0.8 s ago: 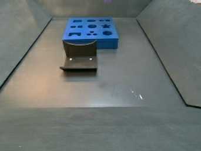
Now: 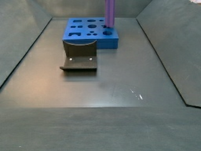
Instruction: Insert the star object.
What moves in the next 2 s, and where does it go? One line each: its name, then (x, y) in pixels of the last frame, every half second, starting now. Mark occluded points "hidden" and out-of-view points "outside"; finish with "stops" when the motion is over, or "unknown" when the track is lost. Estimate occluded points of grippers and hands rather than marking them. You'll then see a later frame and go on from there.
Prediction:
purple star peg: (110, 13) (107, 13) stops

